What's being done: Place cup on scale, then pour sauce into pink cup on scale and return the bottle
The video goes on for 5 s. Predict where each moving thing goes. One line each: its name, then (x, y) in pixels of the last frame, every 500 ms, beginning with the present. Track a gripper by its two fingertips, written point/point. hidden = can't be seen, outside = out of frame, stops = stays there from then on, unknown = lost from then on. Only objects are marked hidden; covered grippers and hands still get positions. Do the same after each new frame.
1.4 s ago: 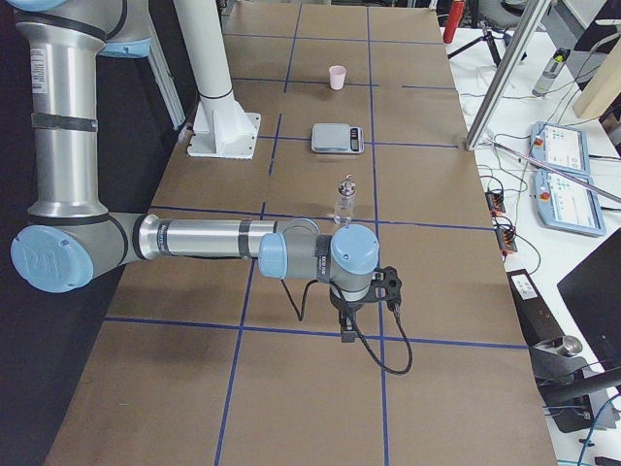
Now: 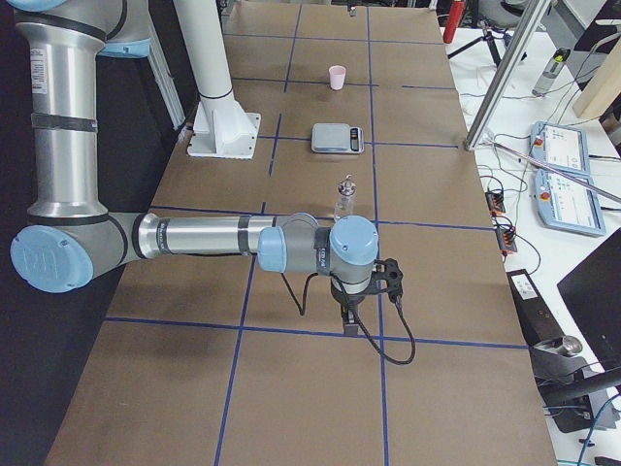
pink cup: (337, 78) (337, 78) (337, 78) (337, 78) (337, 78) (337, 78) (339, 79) (342, 80) (344, 81) (343, 95) (341, 109)
robot's left gripper: (349, 16)/(352, 21) (339, 44)/(344, 52) (337, 59)/(343, 67) (335, 63)/(340, 71) (335, 66)/(339, 73) (336, 71)/(338, 74) (335, 69)/(335, 69) (336, 63)/(337, 63) (341, 70)/(341, 70) (340, 99)/(340, 99) (335, 115)/(336, 115)
robot's right gripper: (345, 293)/(349, 328) (345, 293)/(349, 328) (346, 291)/(350, 326) (347, 291)/(351, 326) (348, 291)/(352, 326) (349, 291)/(353, 325) (349, 290)/(354, 325) (353, 280)/(359, 314) (354, 270)/(361, 303) (357, 258)/(363, 291) (357, 257)/(362, 289)

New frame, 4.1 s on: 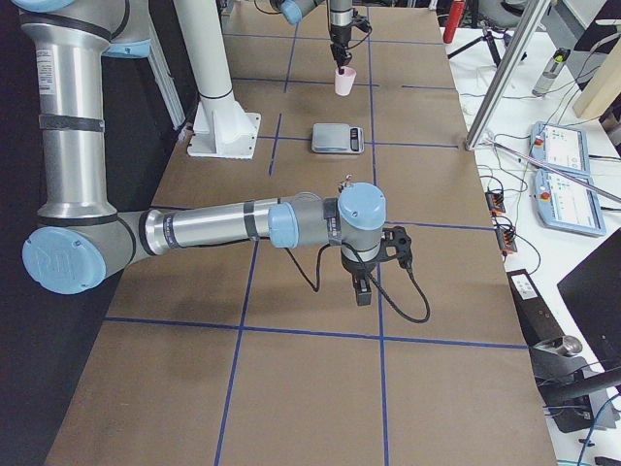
pink cup: (344, 82) (342, 96) (340, 111) (338, 124) stops
robot's left gripper: (341, 73)/(341, 73) (339, 102)/(340, 102) (335, 115)/(335, 116) (333, 117)/(334, 118) (330, 111)/(336, 117) (326, 81)/(334, 90) (336, 53)/(342, 62) (344, 32)/(347, 41) (349, 16)/(346, 29) (351, 11)/(344, 23) (353, 13)/(345, 24)
robot's right gripper: (354, 268)/(361, 301) (357, 258)/(362, 290) (357, 257)/(362, 289) (357, 255)/(362, 288) (357, 252)/(363, 285) (349, 212)/(351, 243) (327, 164)/(326, 191) (314, 164)/(310, 188) (316, 169)/(313, 191) (327, 175)/(325, 197) (332, 187)/(331, 208)

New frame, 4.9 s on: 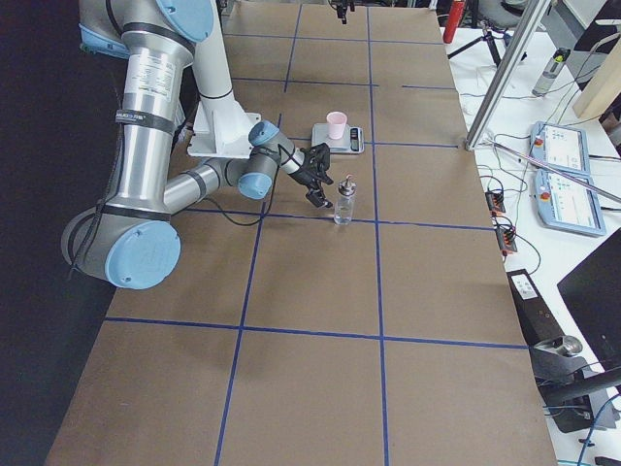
clear glass sauce bottle: (344, 203) (344, 203) (344, 203) (344, 203) (344, 203) (344, 203) (349, 197) (355, 188) (361, 176) (368, 146) (369, 138)
robot's left gripper: (352, 13)/(344, 25) (354, 11)/(346, 23) (355, 10)/(347, 22) (354, 10)/(346, 22) (354, 10)/(346, 21) (354, 9)/(346, 21) (354, 9)/(346, 21) (355, 8)/(347, 20) (354, 8)/(346, 20) (350, 9)/(342, 19) outside/(345, 8)
robot's right gripper: (331, 184)/(331, 205) (332, 191)/(332, 211) (335, 191)/(337, 210) (337, 196)/(340, 215) (340, 197)/(343, 216) (342, 198)/(345, 216) (346, 199)/(349, 215) (355, 195)/(358, 208) (364, 179)/(369, 189) (372, 146)/(379, 153) (369, 133)/(376, 134)

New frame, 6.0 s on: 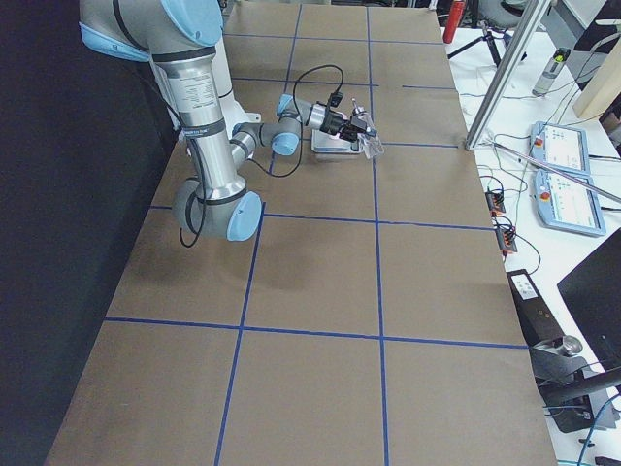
clear glass sauce bottle: (368, 134) (364, 132) (359, 131) (357, 128) (356, 125) (356, 121) (355, 121) (356, 124) (356, 128) (357, 131) (359, 133)
robot's right gripper: (370, 142)/(376, 136) (366, 144)/(370, 135) (364, 139)/(367, 126) (363, 132)/(366, 116) (363, 128)/(365, 112) (363, 129)/(365, 112) (363, 128)/(365, 110) (363, 131)/(365, 114) (362, 135)/(365, 122) (361, 134)/(365, 124) (359, 130)/(364, 129)

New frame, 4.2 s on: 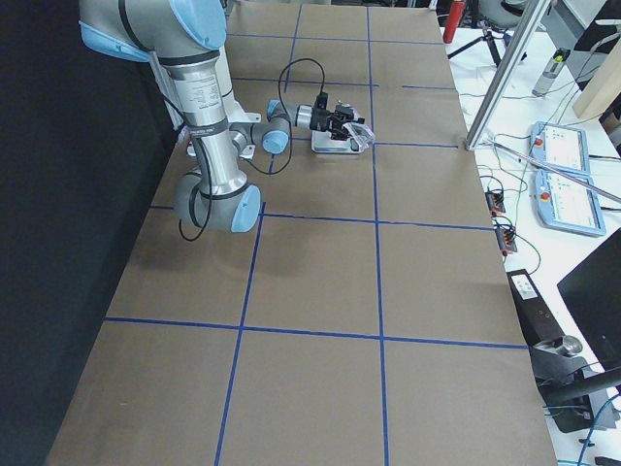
clear glass sauce bottle: (356, 130) (358, 132) (360, 134) (362, 136) (365, 159) (368, 184) (364, 188) (359, 192) (355, 195) stops
robot's right gripper: (362, 135)/(365, 123) (360, 131)/(364, 125) (359, 128)/(363, 130) (367, 137)/(370, 147) (374, 168)/(373, 182) (373, 188)/(371, 201) (363, 193)/(359, 205) (358, 198)/(354, 210) stops

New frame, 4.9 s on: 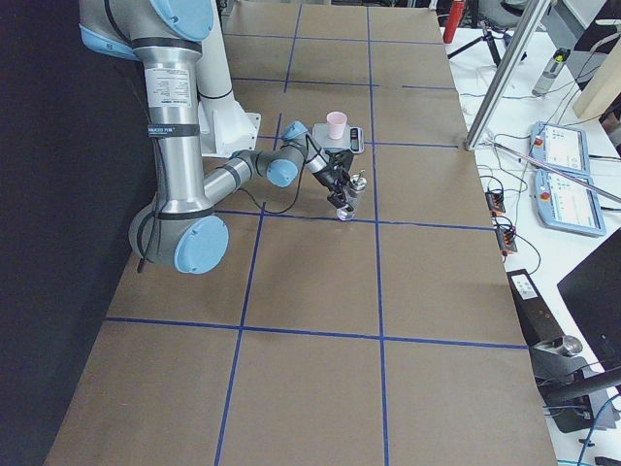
robot's right gripper: (356, 199)/(352, 211) (355, 201)/(351, 213) (354, 201)/(350, 215) (352, 198)/(347, 216) (342, 201)/(337, 219) (320, 192)/(314, 209) (306, 177)/(299, 194) (314, 161)/(307, 180) (339, 188)/(340, 211) (353, 237)/(362, 267) (362, 280)/(374, 314)

